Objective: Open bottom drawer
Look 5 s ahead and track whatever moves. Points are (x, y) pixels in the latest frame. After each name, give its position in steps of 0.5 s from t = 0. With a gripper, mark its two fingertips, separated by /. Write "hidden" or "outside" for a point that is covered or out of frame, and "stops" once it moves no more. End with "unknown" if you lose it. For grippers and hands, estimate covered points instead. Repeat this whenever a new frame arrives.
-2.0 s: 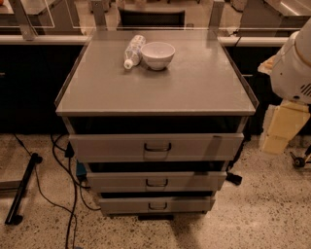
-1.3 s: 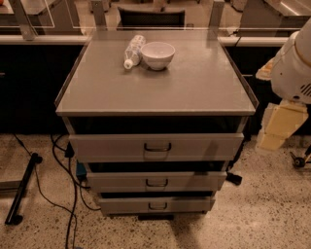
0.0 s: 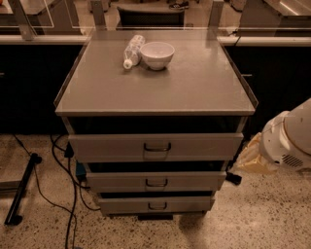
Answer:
robot gripper: (232, 169)/(234, 166) (232, 170)/(234, 167) (234, 183)/(235, 179) (233, 197)/(234, 192) (225, 202)/(225, 197) (221, 206)/(223, 202) (216, 212)/(217, 207) (202, 222)/(203, 217) (195, 234)/(200, 217) (194, 246)/(202, 209) (196, 247)/(203, 205)

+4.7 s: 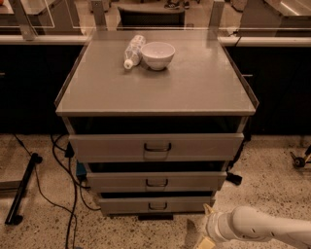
robot gripper: (196, 247)/(204, 205) (196, 247)/(203, 205) (194, 247)/(201, 204) (191, 247)/(198, 204) (189, 247)/(196, 203) (187, 246)/(194, 201) (185, 244)/(191, 199) (183, 242)/(188, 197) (183, 239)/(186, 195) (184, 237)/(186, 193) (185, 236)/(187, 193)

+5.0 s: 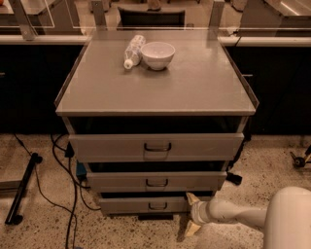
grey drawer with black handle: (156, 204) (156, 204) (156, 204) (156, 204) (156, 204) (156, 204) (156, 204) (156, 205) (156, 207) (156, 210) (156, 213)
robot gripper: (185, 236)/(187, 193) (187, 232)/(190, 193) (188, 229)/(192, 193) (189, 227)/(194, 194) (190, 227)/(194, 194) (190, 228)/(194, 194) (190, 230)/(193, 195) (190, 232)/(192, 196) (193, 236)/(194, 199) (197, 240)/(196, 203) (203, 244)/(199, 208)

